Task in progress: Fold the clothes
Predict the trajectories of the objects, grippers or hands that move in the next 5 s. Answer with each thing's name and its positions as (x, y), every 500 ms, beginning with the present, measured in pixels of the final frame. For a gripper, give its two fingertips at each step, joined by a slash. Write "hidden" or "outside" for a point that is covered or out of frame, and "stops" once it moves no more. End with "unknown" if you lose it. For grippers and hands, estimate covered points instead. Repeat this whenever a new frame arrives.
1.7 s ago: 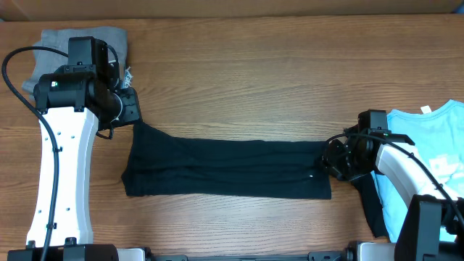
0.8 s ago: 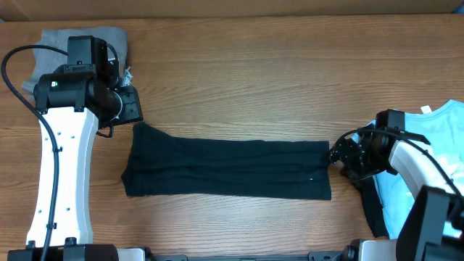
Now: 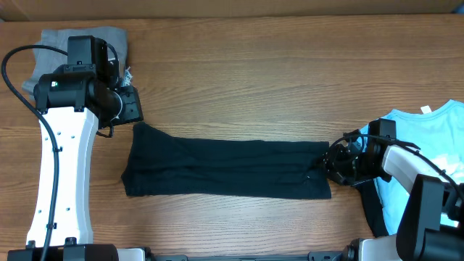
black Nike shirt: (221, 166) (221, 166) (225, 166) (238, 166) (238, 164) (235, 163) stops
robot's right gripper: (312, 164)/(321, 172) (310, 158)/(321, 170) (320, 166)/(320, 167) (349, 156)/(349, 156) (328, 148)/(328, 148) (276, 154)/(276, 154) (259, 153)/(259, 153) (262, 149)/(274, 152) (290, 150)/(297, 153) (245, 183)/(248, 183) (275, 155)/(277, 155)

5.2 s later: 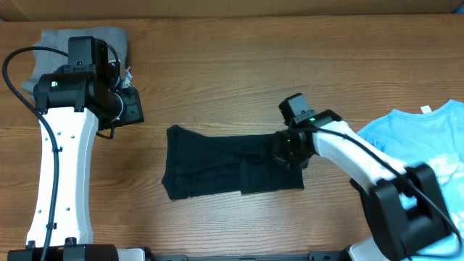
black Nike shirt: (232, 163) (232, 163) (232, 163) (232, 163) (212, 164) (187, 165) (178, 166) (192, 166) (205, 167) stops
robot's left gripper: (119, 118)/(139, 113) (123, 132)/(148, 125) (157, 159)/(182, 150) (167, 166)/(188, 158) (189, 162)/(189, 162) (155, 179)/(155, 179) (144, 147)/(144, 147) (193, 145)/(193, 145) (216, 152)/(218, 152) (216, 162)/(220, 162) (211, 164)/(227, 165)
robot's right gripper: (275, 161)/(275, 161) (253, 144)/(254, 144) (277, 162)/(279, 163) (279, 158)/(281, 159) (279, 158)/(281, 159) stops

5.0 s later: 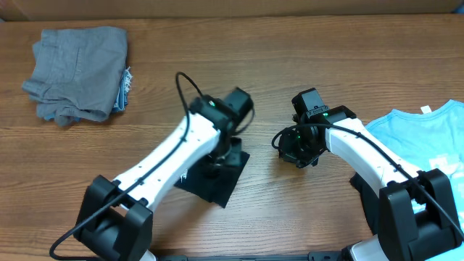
black Nike shirt: (208, 167) (208, 167) (208, 167) (208, 167) (208, 167) (220, 167) (220, 167) (220, 167) (223, 172) stops
robot's left gripper: (211, 164)/(227, 165) (170, 136)/(180, 135) (181, 164)/(189, 163) (182, 164)/(190, 163) (182, 164)/(191, 162) (179, 165)/(194, 163) (182, 161)/(194, 159) (183, 157)/(195, 155) (182, 160)/(195, 158) (188, 172)/(200, 171) (195, 179)/(196, 179)
robot's right gripper: (280, 157)/(285, 159) (244, 152)/(254, 152) (233, 166)/(241, 166) (229, 162)/(239, 163) (234, 163)/(234, 163) (257, 164)/(269, 168) (231, 186)/(248, 187) (237, 186)/(238, 186) (248, 193)/(258, 195) (253, 150)/(263, 152) (247, 154)/(260, 154)

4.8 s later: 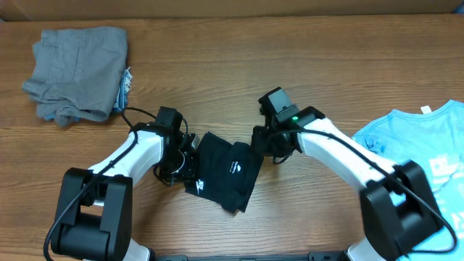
robot's left gripper: (195, 179)/(196, 179) (195, 179)/(197, 179) (195, 180)/(197, 179) (194, 180)/(198, 179) (194, 180)/(198, 179) (194, 180)/(199, 179) (194, 180)/(199, 180) (188, 195)/(200, 194) (186, 176)/(204, 174) (173, 172)/(193, 169) (172, 172)/(193, 170)
robot's right gripper: (253, 148)/(263, 149) (251, 154)/(257, 153) (272, 153)/(272, 153) (248, 146)/(250, 146) (235, 153)/(243, 155) (234, 153)/(234, 153) (248, 154)/(248, 154) (256, 159)/(263, 162) (241, 198)/(251, 195) (239, 201)/(253, 194) (248, 199)/(248, 199)

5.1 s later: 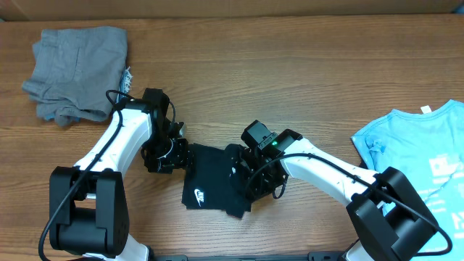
black Nike shirt: (221, 179) (223, 178) (225, 178) (226, 178) (228, 179) (233, 179) (233, 179) (233, 179) (233, 179) (239, 161) (250, 132)
robot's left gripper: (172, 172)/(193, 170) (180, 187)/(199, 185) (198, 184)/(204, 183) (197, 185)/(211, 182) (198, 185)/(208, 182) (196, 186)/(210, 182) (195, 170)/(208, 169) (195, 143)/(205, 146) (199, 182)/(199, 182) (192, 173)/(198, 172) (191, 151)/(205, 152)
robot's right gripper: (250, 197)/(250, 197) (256, 190)/(262, 188) (239, 192)/(246, 186) (243, 196)/(252, 188) (249, 196)/(250, 195) (269, 188)/(272, 187) (266, 181)/(278, 180) (253, 187)/(266, 190) (246, 186)/(255, 190) (239, 185)/(242, 187) (273, 138)/(274, 140)

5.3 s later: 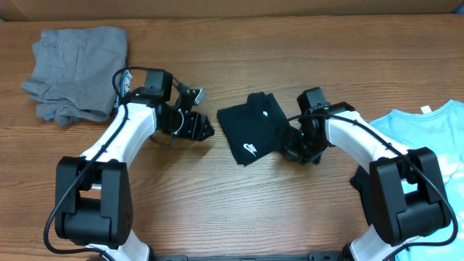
black Nike shirt: (255, 128) (255, 128) (259, 132) (257, 135) (254, 139) (254, 139) (257, 142) (245, 134) (175, 86) (102, 54) (87, 61)
robot's left gripper: (198, 130)/(213, 132) (209, 105)/(228, 111) (226, 121)/(231, 122) (210, 145)/(222, 143) (217, 119)/(238, 123) (225, 127)/(245, 129) (245, 139)/(256, 142) (243, 147)/(244, 147) (169, 76)/(170, 76) (85, 50)/(86, 50) (72, 73)/(89, 70)
robot's right gripper: (286, 158)/(288, 159) (299, 157)/(303, 159) (294, 154)/(299, 157) (290, 141)/(295, 142) (278, 137)/(285, 139) (281, 150)/(286, 152) (281, 151)/(286, 153) (283, 158)/(285, 160) (282, 142)/(288, 145) (283, 144)/(289, 147) (284, 150)/(291, 153)

